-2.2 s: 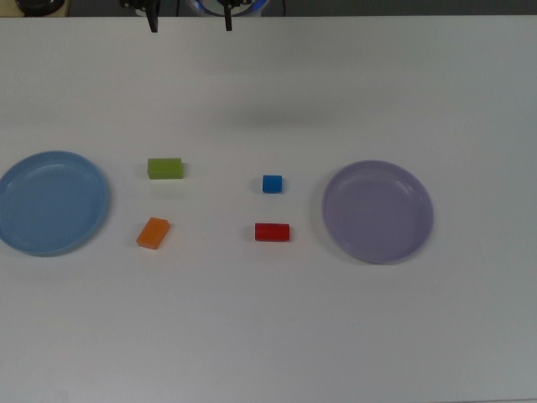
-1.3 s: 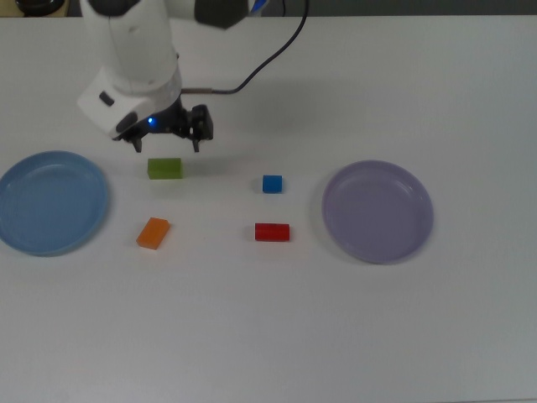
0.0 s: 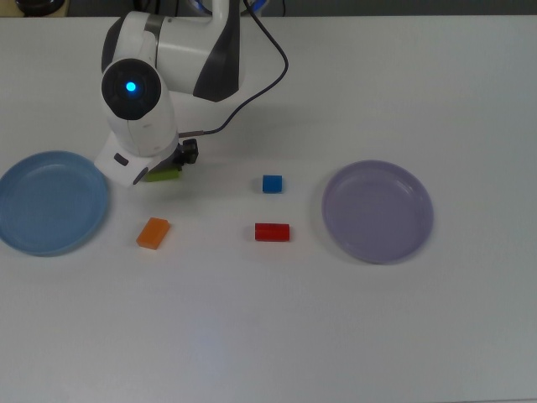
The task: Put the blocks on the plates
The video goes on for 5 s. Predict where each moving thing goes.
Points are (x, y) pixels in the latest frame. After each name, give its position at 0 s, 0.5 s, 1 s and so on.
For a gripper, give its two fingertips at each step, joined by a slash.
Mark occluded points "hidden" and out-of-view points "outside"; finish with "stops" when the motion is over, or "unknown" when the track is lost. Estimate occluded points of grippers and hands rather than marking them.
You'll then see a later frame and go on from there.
green rectangular block: (163, 171) (103, 169) (65, 179) (66, 195) stops
orange block: (153, 233) (153, 233) (153, 233) (153, 233) (153, 233) (151, 233) (143, 233) (108, 227) (64, 217) (65, 221) (65, 223)
gripper: (145, 171)/(177, 167) (84, 166)/(121, 166) (43, 185)/(80, 188) (45, 192)/(88, 195) (60, 198)/(112, 205) (126, 213)/(166, 226) (137, 228)/(156, 235) (104, 224)/(120, 231) (61, 212)/(75, 220) (57, 208)/(82, 224) (95, 212)/(138, 231)

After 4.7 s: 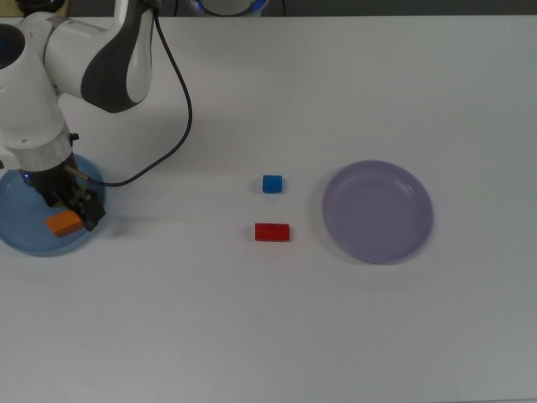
red cylinder block: (272, 233) (272, 233) (272, 233) (276, 225) (280, 218) (285, 215) (278, 216) (279, 210) (352, 189) (364, 207) (351, 212)
gripper: (55, 206)/(89, 226) (151, 219)/(199, 232) (223, 226)/(272, 229) (249, 229)/(297, 227) (249, 230)/(297, 228) (258, 231)/(301, 223) (264, 225)/(288, 220) (268, 218)/(285, 215) (341, 196)/(358, 190) (354, 216)/(371, 211) (343, 215)/(385, 206)

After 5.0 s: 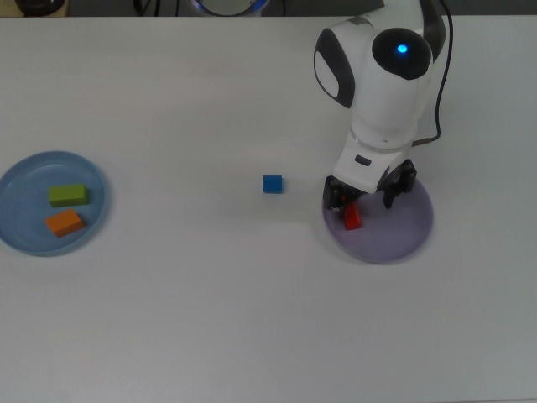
red cylinder block: (351, 212) (347, 213) stops
blue cube: (272, 184) (272, 184) (272, 184) (272, 184) (271, 186) (314, 186) (361, 195) (370, 202) stops
gripper: (343, 215)/(385, 206) (280, 182)/(331, 179) (245, 179)/(292, 174) (251, 183)/(287, 179) (259, 186)/(280, 183) (279, 192)/(300, 188) (361, 198)/(380, 192) (351, 202)/(384, 193) (322, 189)/(371, 179) (221, 115)/(279, 121) (151, 28)/(216, 43)

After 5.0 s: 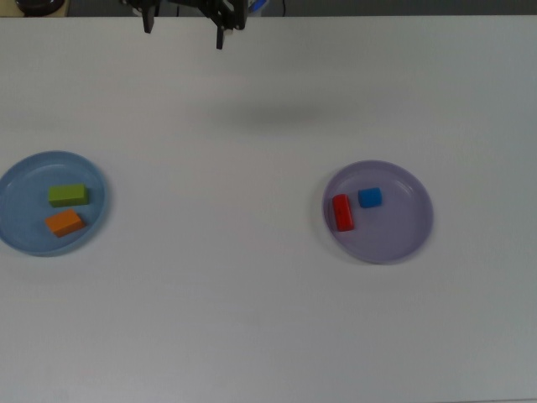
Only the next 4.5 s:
gripper: (151, 28)/(216, 43) (144, 27)/(211, 36) (143, 34)/(209, 40) (172, 36)/(239, 38) (158, 29)/(227, 34) (147, 11)/(217, 17) (145, 10)/(215, 16) (146, 9)/(216, 15) (148, 6)/(217, 12) (152, 7)/(222, 12)

